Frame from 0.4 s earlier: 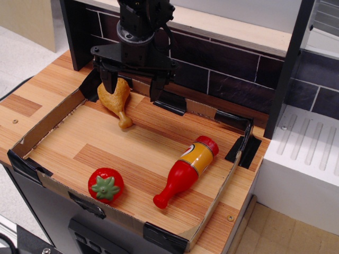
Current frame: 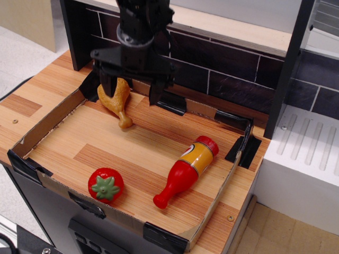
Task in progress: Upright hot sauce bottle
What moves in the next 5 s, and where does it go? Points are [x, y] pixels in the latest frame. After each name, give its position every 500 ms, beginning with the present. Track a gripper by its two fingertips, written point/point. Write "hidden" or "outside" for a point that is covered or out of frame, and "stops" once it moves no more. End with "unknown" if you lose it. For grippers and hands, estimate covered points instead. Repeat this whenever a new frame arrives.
red hot sauce bottle with yellow label: [187, 170] [187, 170] [187, 170] [187, 170] [187, 170] [190, 172] [189, 173] [183, 171] [178, 166] [171, 168] [169, 189]
black robot gripper: [110, 97]/[153, 105] [129, 125]/[173, 141] [149, 154]/[194, 177] [151, 174]/[194, 201] [141, 189]/[181, 217] [151, 201]/[179, 220] [156, 209]/[175, 221] [153, 207]/[174, 216] [153, 201]/[176, 208] [148, 184]/[173, 189] [148, 189]/[174, 193]

